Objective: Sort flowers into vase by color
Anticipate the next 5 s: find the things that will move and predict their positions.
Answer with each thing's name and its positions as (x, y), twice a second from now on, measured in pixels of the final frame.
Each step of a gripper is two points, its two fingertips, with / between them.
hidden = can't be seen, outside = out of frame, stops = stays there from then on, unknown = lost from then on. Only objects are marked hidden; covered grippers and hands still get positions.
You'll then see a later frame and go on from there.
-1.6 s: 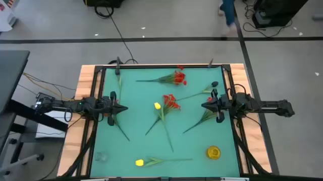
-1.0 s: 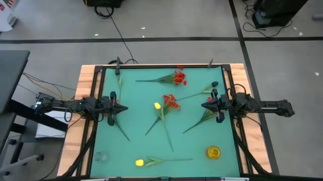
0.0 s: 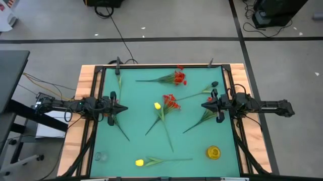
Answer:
robot's left gripper: (128, 109)/(128, 109) (128, 109)/(128, 109) (128, 105)/(128, 105) (127, 103)/(127, 103) (127, 102)/(127, 103) (123, 96)/(123, 96) (124, 93)/(124, 93) (127, 96)/(127, 96) stops
robot's right gripper: (201, 105)/(201, 105) (201, 105)/(201, 105) (201, 105)/(201, 105) (201, 105)/(201, 104) (206, 98)/(206, 97) (210, 82)/(210, 81) (208, 81)/(208, 81) (192, 83)/(192, 83) (178, 98)/(180, 98) (198, 125)/(203, 127) (203, 117)/(207, 119)

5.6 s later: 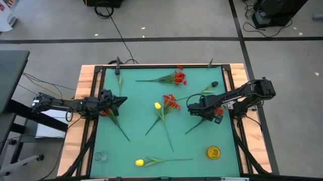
red flower bunch: (209, 114) (194, 102) (186, 101) (199, 119) (219, 139) (220, 145) (221, 150) (219, 154) (212, 153) (205, 151) (205, 143)
robot's left gripper: (127, 98)/(127, 98) (127, 98)/(128, 100) (128, 91)/(129, 95) (131, 88)/(132, 93) stops
robot's right gripper: (205, 118)/(208, 120) (194, 106)/(195, 106) (179, 104)/(179, 103) (197, 123)/(197, 122) (218, 143)/(218, 143) (224, 147)/(223, 147) (220, 149)/(220, 149) (218, 150)/(218, 150) (214, 153)/(214, 152) (217, 158)/(216, 153) (221, 143)/(219, 140)

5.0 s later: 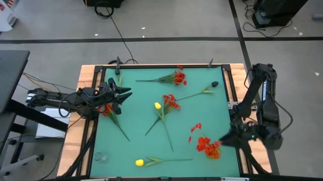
red flower bunch: (169, 78) (169, 78) (169, 78) (169, 78) (169, 78) (169, 78) (169, 78) (169, 78) (173, 77) (176, 79) (177, 86)
robot's right gripper: (221, 143)/(219, 140) (207, 105)/(207, 104) (182, 91)/(184, 91) (165, 81)/(167, 84) (161, 79)/(162, 84) (165, 73)/(168, 75) (165, 78)/(167, 73) (172, 85)/(172, 79) (174, 80)/(174, 80) (172, 76)/(172, 76) (171, 86)/(171, 86)

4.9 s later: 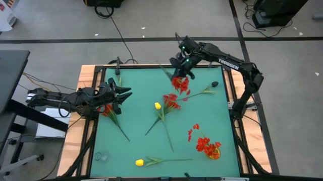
red flower bunch: (177, 82) (177, 101) (173, 101) (173, 103) (173, 103) (171, 100) (165, 97) (155, 72) (134, 45) (144, 47) (148, 49)
robot's left gripper: (131, 89)/(132, 93) (131, 89)/(132, 93) (131, 89)/(132, 92) (141, 94)/(142, 99) (154, 94)/(155, 103) (155, 93)/(155, 93) (150, 97)/(150, 97) (143, 83)/(143, 83) (139, 69)/(139, 70) (149, 73)/(149, 73) (152, 74)/(152, 74)
robot's right gripper: (171, 81)/(171, 81) (170, 100)/(171, 100) (166, 100)/(166, 101) (166, 101)/(167, 102) (166, 101)/(167, 102) (165, 101)/(166, 102) (156, 86)/(159, 90) (162, 52)/(158, 53) (153, 60)/(153, 56) (147, 61)/(147, 56) (147, 65)/(147, 60)

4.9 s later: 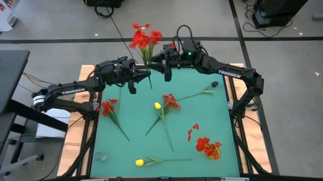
red flower bunch: (147, 48) (152, 53) (154, 59) (170, 66) (199, 78) (222, 108) (231, 126) (232, 136) (236, 153) (238, 156) (236, 163)
robot's left gripper: (151, 73)/(151, 73) (153, 75)/(153, 77) (138, 76)/(138, 82) (135, 75)/(135, 82) stops
robot's right gripper: (147, 65)/(147, 60) (148, 64)/(148, 63) (153, 69)/(153, 68) (169, 75)/(169, 75) (195, 86)/(195, 86) (217, 119)/(217, 118) (223, 139)/(222, 139) (222, 147)/(221, 144) (234, 156)/(228, 151) (242, 153)/(236, 148) (242, 137)/(234, 131)

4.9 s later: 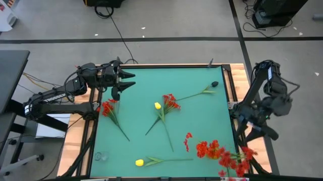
red flower bunch: (235, 161) (239, 168) stops
yellow tulip: (164, 122) (164, 122) (164, 122) (164, 122) (164, 122) (163, 120) (173, 110) (191, 101) (203, 114) (215, 127) (220, 137)
robot's right gripper: (244, 143)/(236, 138) (226, 107)/(222, 101) (193, 100)/(195, 96) (164, 117)/(167, 115) (161, 122)/(165, 120) (163, 122)/(164, 121) (164, 110)/(164, 110) (199, 98)/(199, 98) (215, 119)/(215, 119) (220, 133)/(220, 132) (221, 138)/(220, 138)

